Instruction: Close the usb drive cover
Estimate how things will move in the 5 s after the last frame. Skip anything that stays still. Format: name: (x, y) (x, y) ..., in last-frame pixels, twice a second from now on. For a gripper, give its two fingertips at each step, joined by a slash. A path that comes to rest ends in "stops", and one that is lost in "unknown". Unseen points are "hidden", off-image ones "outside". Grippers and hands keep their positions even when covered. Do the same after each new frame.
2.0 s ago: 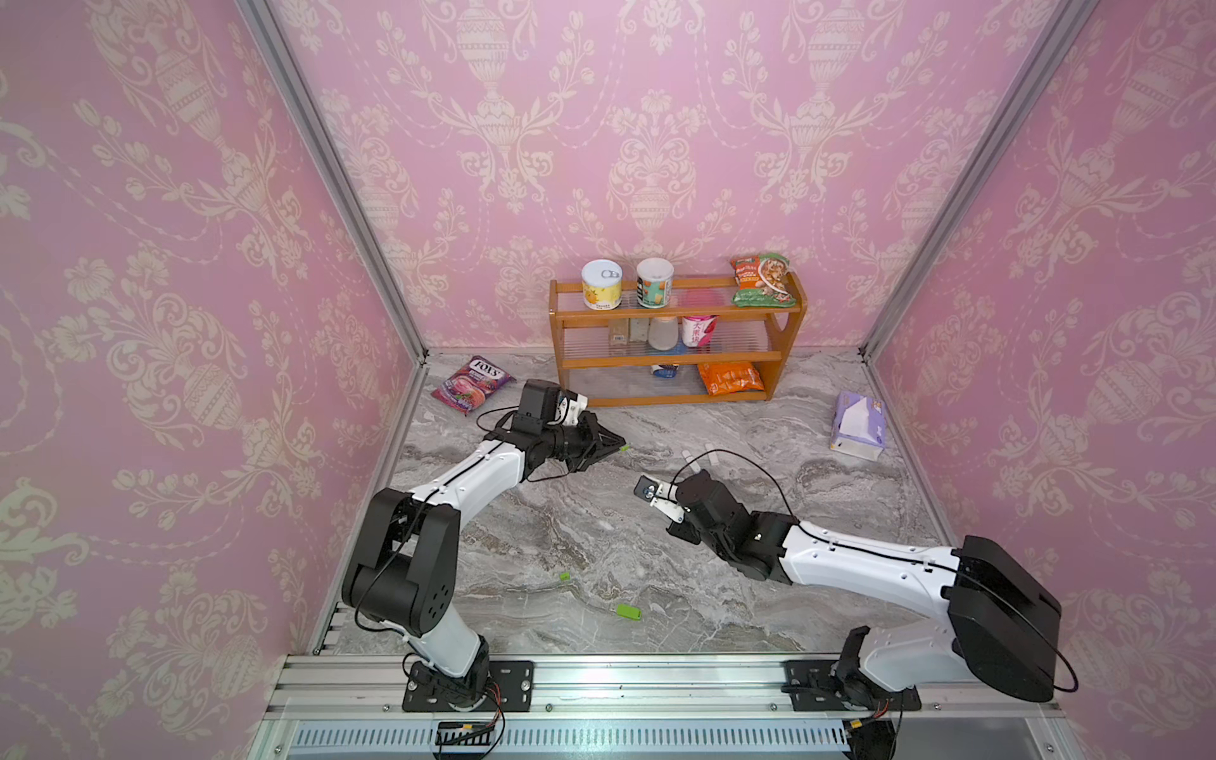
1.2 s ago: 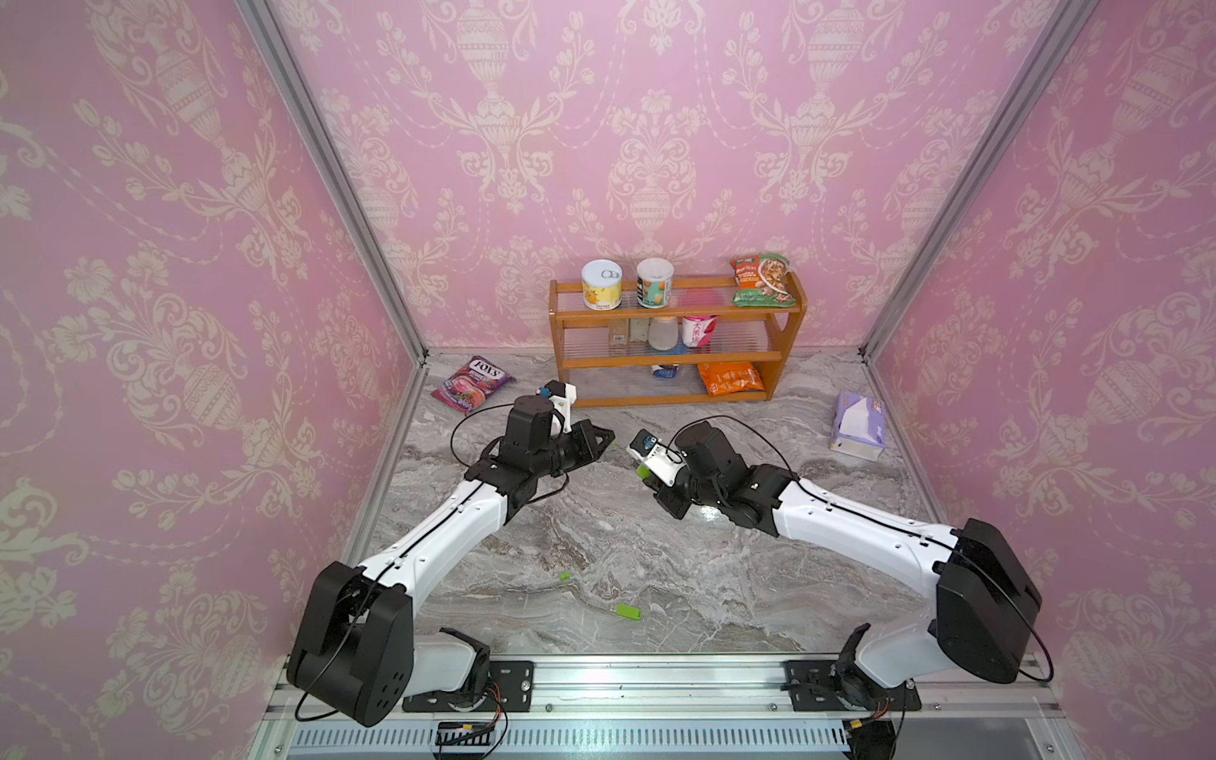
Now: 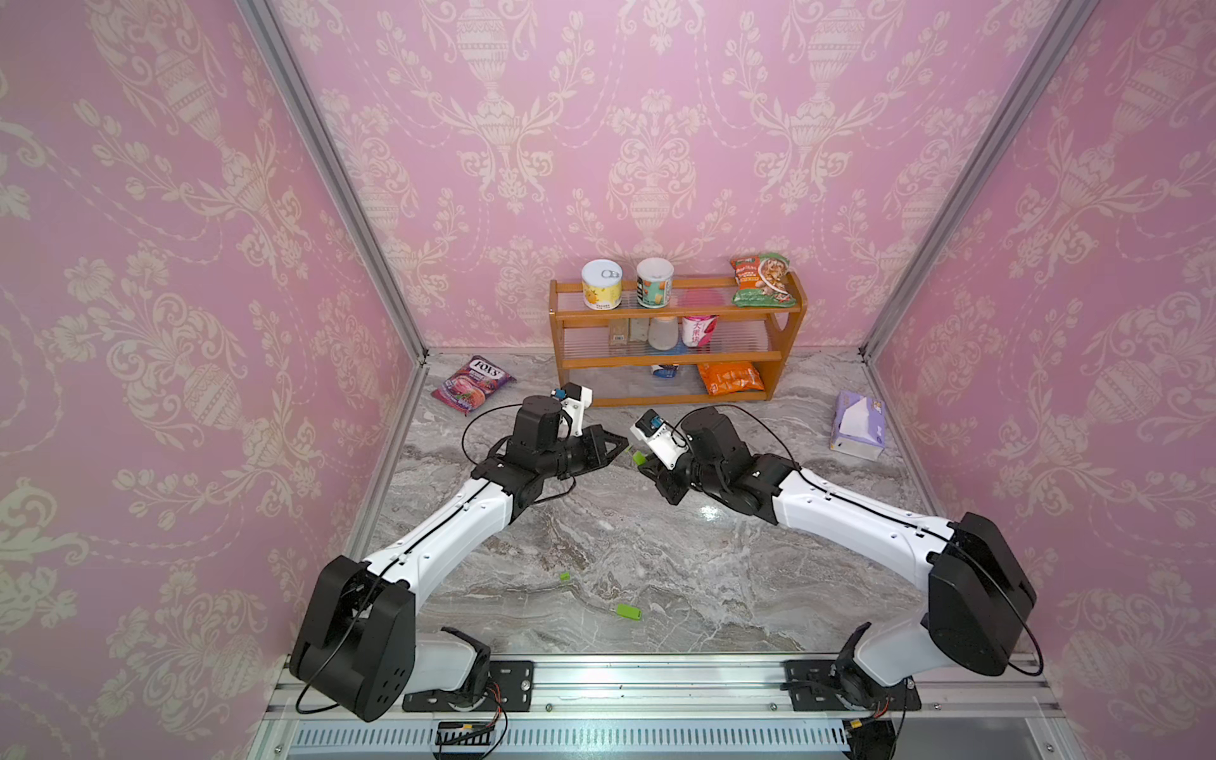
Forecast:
green USB drive: (644, 462) (644, 462) (644, 461) (645, 458) (649, 452) (653, 447) (657, 443) (663, 445) (666, 445) (675, 447) (682, 458)
robot's left gripper: (624, 443)/(626, 442) (624, 441)/(626, 440) (627, 441)/(629, 441) (629, 443)/(631, 442) (635, 432)/(637, 431) (642, 431)/(644, 431) (648, 430)/(650, 429) (654, 433)/(656, 433) (659, 434)/(661, 435) (668, 435)/(670, 436) (679, 452)/(681, 453)
robot's right gripper: (641, 468)/(646, 461) (639, 469)/(645, 462) (639, 468)/(645, 461) (641, 466)/(647, 459) (644, 454)/(651, 448) (650, 451)/(656, 445) (654, 448)/(660, 442) (657, 450)/(663, 443) (660, 448)/(667, 442) (667, 448)/(673, 441) (676, 465)/(682, 458)

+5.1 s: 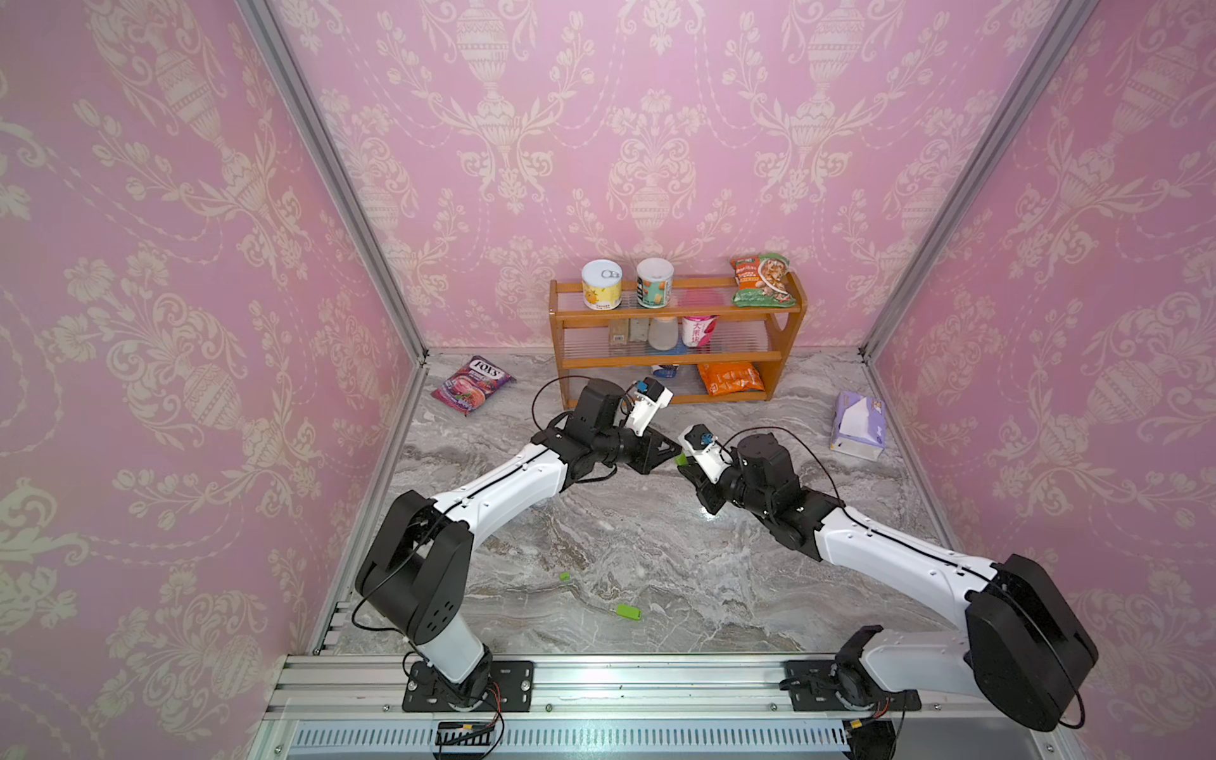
green USB drive: (684, 462) (686, 465) (683, 456) (677, 449) (664, 448) (657, 456) (662, 469) (659, 483) hidden hidden hidden
robot's left gripper: (679, 452)/(681, 453) (681, 457)/(683, 458) (679, 442)/(682, 444) (669, 440)/(679, 444) (653, 439)/(667, 444) (603, 418)/(632, 420) (573, 416)/(613, 416) (567, 426)/(608, 427) (559, 425)/(601, 426) stops
robot's right gripper: (677, 465)/(683, 459) (681, 469)/(687, 463) (677, 453)/(684, 446) (672, 450)/(678, 443) (667, 455)/(673, 448) (657, 468)/(662, 462) (666, 483)/(674, 481) (661, 497)/(669, 496) (662, 497)/(670, 495) (662, 489)/(670, 487) (663, 473)/(673, 471)

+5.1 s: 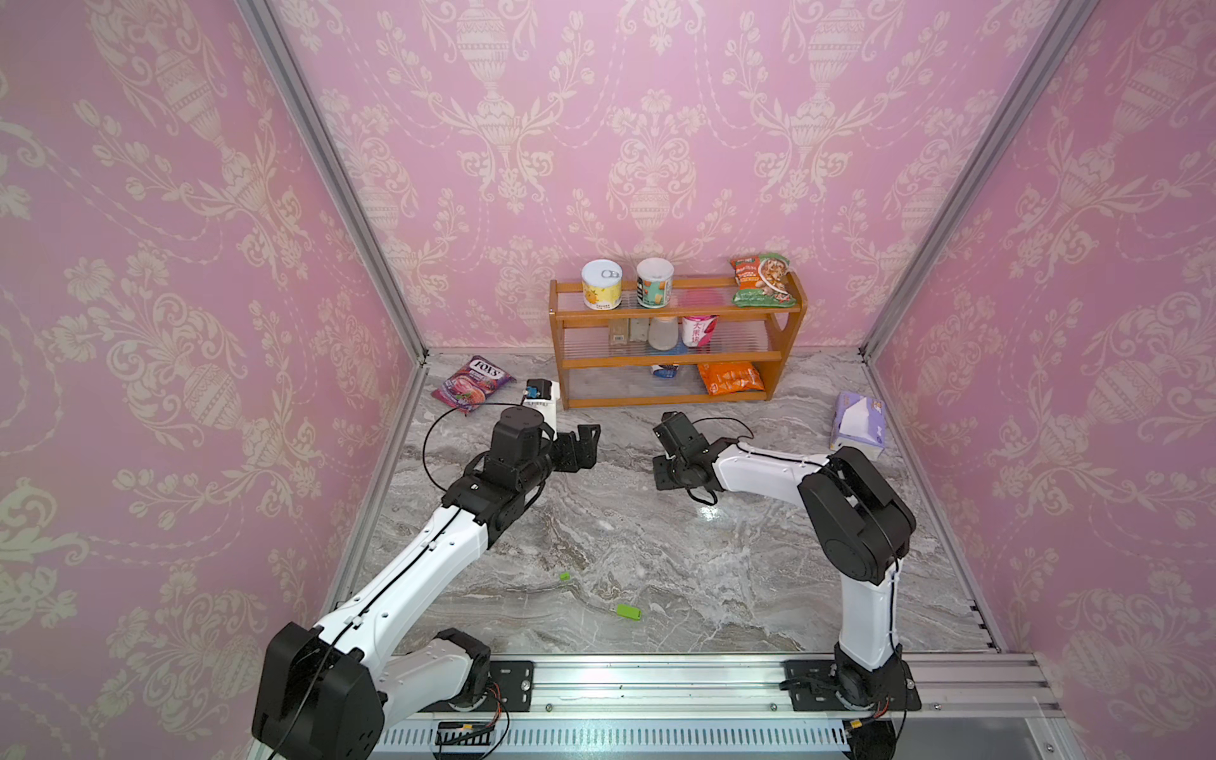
robot's left gripper: (555, 427)/(598, 428) (555, 427)/(597, 428) (539, 449)/(576, 435) (556, 523)/(584, 497) (562, 560)/(574, 533) (553, 603)/(556, 573) (553, 593)/(553, 565) (558, 589)/(558, 562) (561, 584)/(561, 560) (564, 583)/(564, 565) (566, 583)/(567, 568)
robot's right gripper: (660, 473)/(675, 471) (658, 471)/(678, 467) (659, 477)/(682, 465) (660, 500)/(680, 485) (657, 506)/(677, 491) stops

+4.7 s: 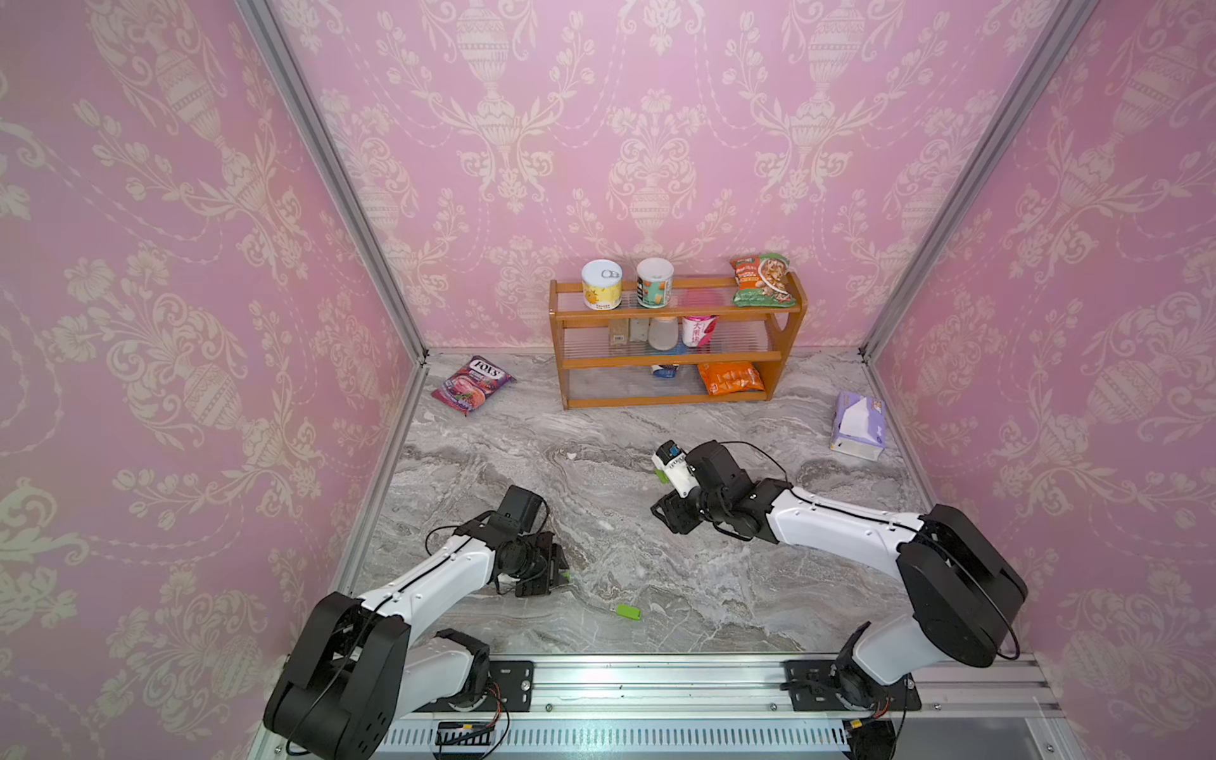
green USB cap: (562, 576) (562, 576) (562, 576) (565, 564) (567, 545) (560, 537) (560, 541) (559, 540) (559, 541) (559, 540) (588, 515)
robot's left gripper: (566, 582)/(566, 569) (565, 584)/(566, 570) (564, 583)/(564, 577) (568, 558)/(569, 555) (567, 542)/(568, 538) (560, 535)/(561, 532) (563, 542)/(564, 539) (558, 539)/(559, 535) (557, 539)/(558, 536) (557, 538)/(558, 535) (573, 508)/(574, 505)
robot's right gripper: (653, 511)/(672, 496) (653, 511)/(672, 496) (653, 511)/(672, 497) (639, 557)/(654, 537) (632, 625)/(640, 598) (627, 624)/(634, 598) (631, 624)/(636, 602) (629, 623)/(632, 605) (630, 621)/(634, 604) (631, 616)/(634, 606) (660, 562)/(663, 552)

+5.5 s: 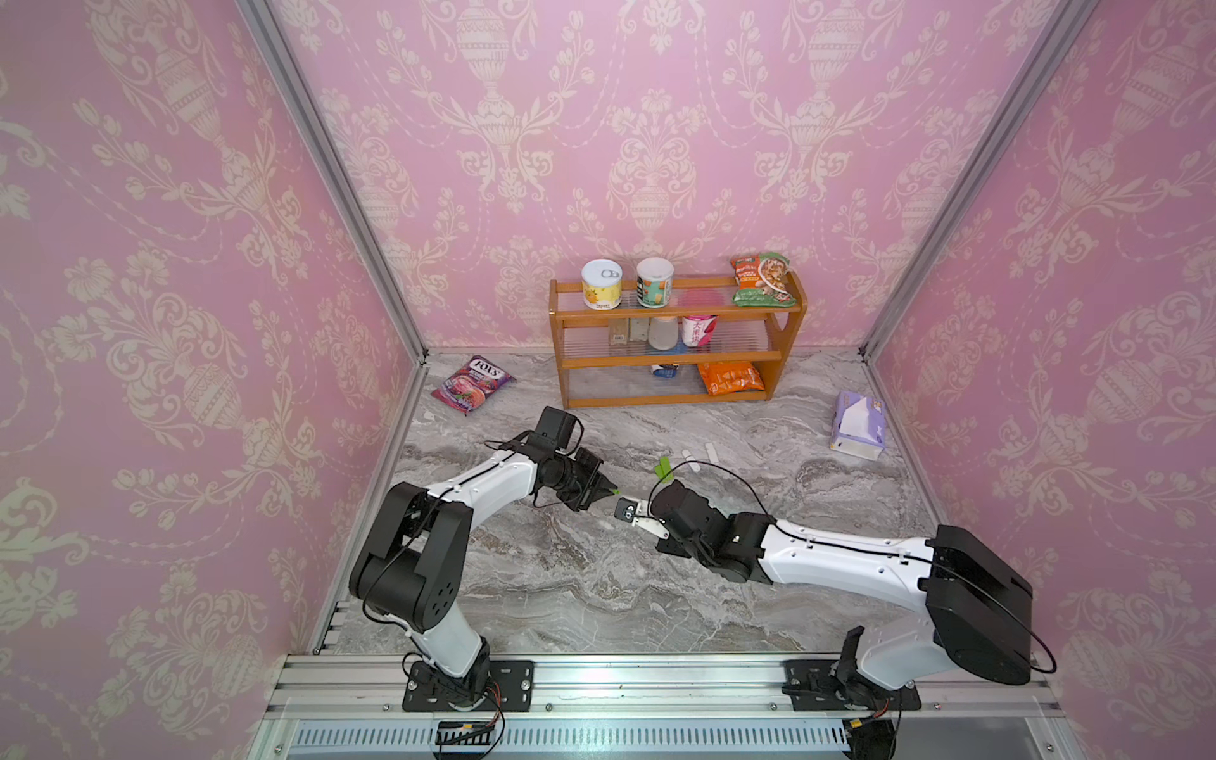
green USB drive: hidden (654, 481) (644, 484) (642, 471) (640, 461) (639, 459) (643, 457) (650, 454) (662, 456) stops
robot's left gripper: (613, 491)/(615, 488) (620, 478)/(621, 475) (623, 444)/(625, 442) (624, 440)/(626, 439) (624, 441)/(626, 440) (625, 440)/(627, 439) (633, 442)/(635, 442) (643, 440)/(646, 439) (658, 440)/(660, 441) stops
robot's right gripper: (659, 512)/(662, 503) (659, 488)/(664, 480) (644, 498)/(649, 491) (640, 477)/(646, 471) (637, 468)/(642, 463) (633, 465)/(639, 459) (637, 465)/(643, 460) (648, 461)/(654, 456) (660, 461)/(666, 456) stops

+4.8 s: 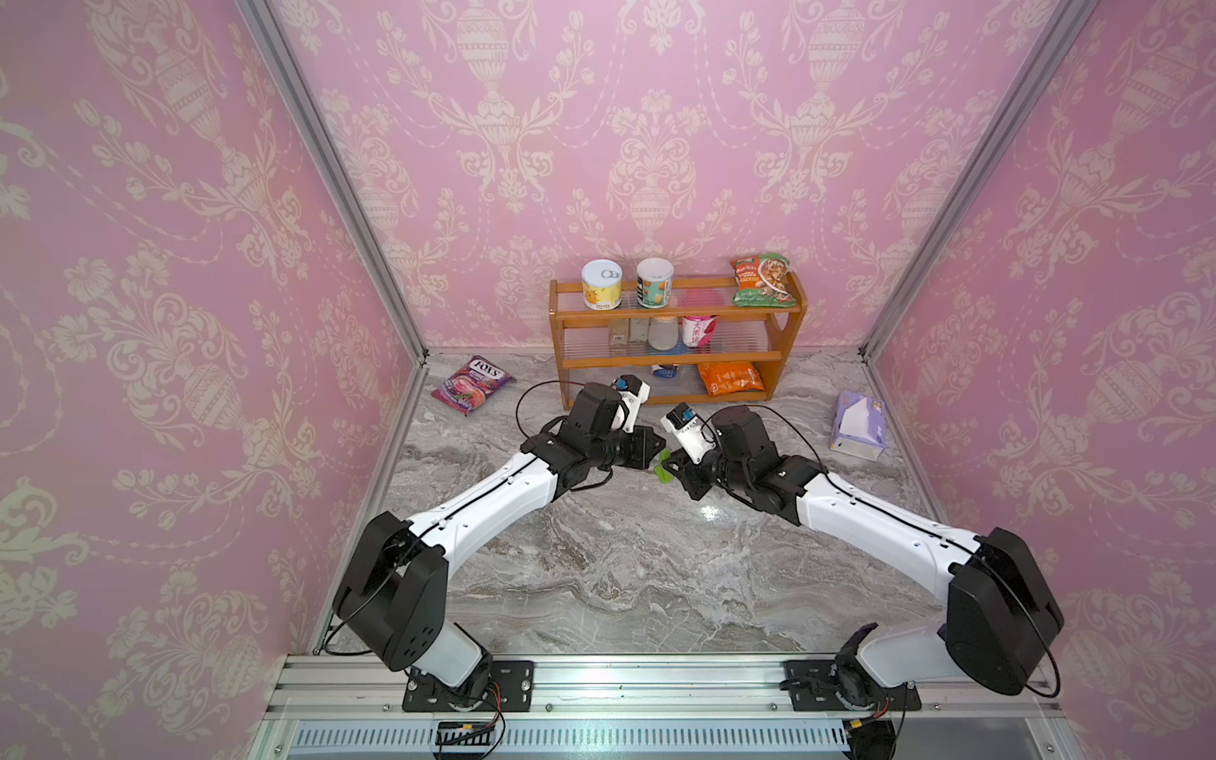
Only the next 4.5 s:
green USB drive: (667, 458) (667, 456) (669, 456) (676, 460) (679, 463) (682, 465) (685, 446) (686, 413) (681, 405) (661, 432)
green USB cap: hidden hidden hidden hidden hidden hidden (683, 439) (686, 403) (681, 395) (661, 422)
robot's left gripper: (662, 446)/(664, 446) (664, 444)/(666, 444) (665, 445)/(668, 446) (674, 450)/(677, 452) (678, 452)/(681, 453) (679, 455)/(682, 457) (677, 463)/(684, 467) (628, 484)/(656, 495) (586, 454)/(622, 462) (618, 422)/(633, 423)
robot's right gripper: (664, 461)/(670, 455) (664, 458)/(671, 452) (666, 458)/(672, 452) (674, 462)/(680, 457) (677, 464)/(683, 458) (679, 467)/(685, 461) (682, 467)/(688, 461) (681, 402)/(688, 396) (685, 407)/(693, 402) (655, 446)/(662, 440)

